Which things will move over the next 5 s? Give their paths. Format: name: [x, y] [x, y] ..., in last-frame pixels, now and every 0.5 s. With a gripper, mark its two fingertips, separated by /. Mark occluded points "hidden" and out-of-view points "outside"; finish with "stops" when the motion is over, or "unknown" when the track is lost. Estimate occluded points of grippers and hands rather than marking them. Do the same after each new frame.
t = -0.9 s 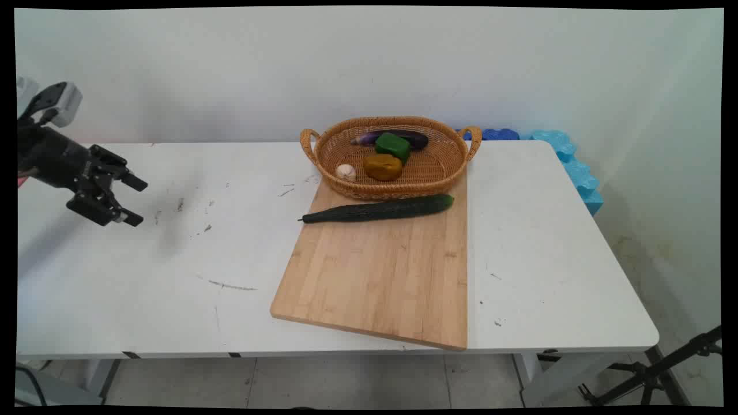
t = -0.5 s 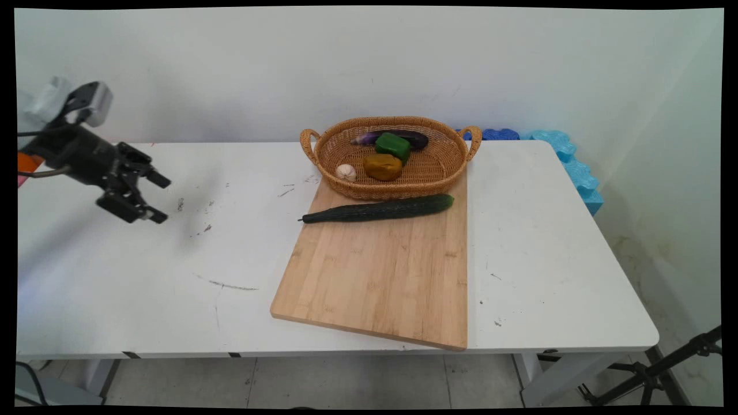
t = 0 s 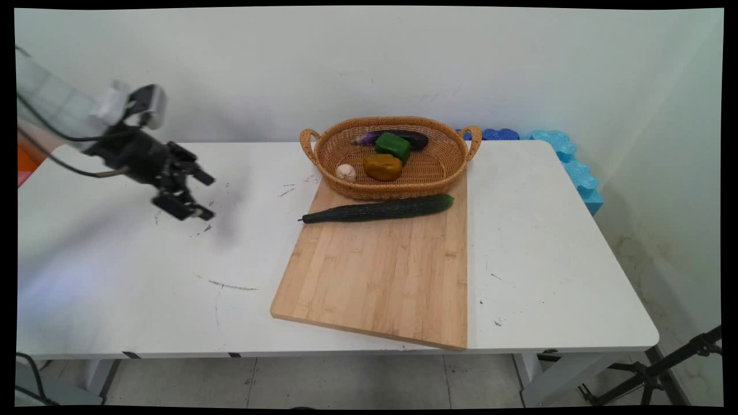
long green cucumber: [379, 210] [379, 210] [379, 210] [379, 210] [379, 211] [380, 214] [381, 213] [385, 194] [389, 176] [390, 156] [391, 142]
black robot gripper: [212, 181]/[211, 217] [274, 182]/[277, 215] [303, 188]/[308, 220] [328, 194]/[335, 226] [337, 204]/[339, 223] [343, 211]/[342, 223] [345, 208]/[343, 221] [346, 188]/[343, 201] [347, 168]/[343, 181] [349, 147]/[344, 160] [352, 133]/[347, 146]

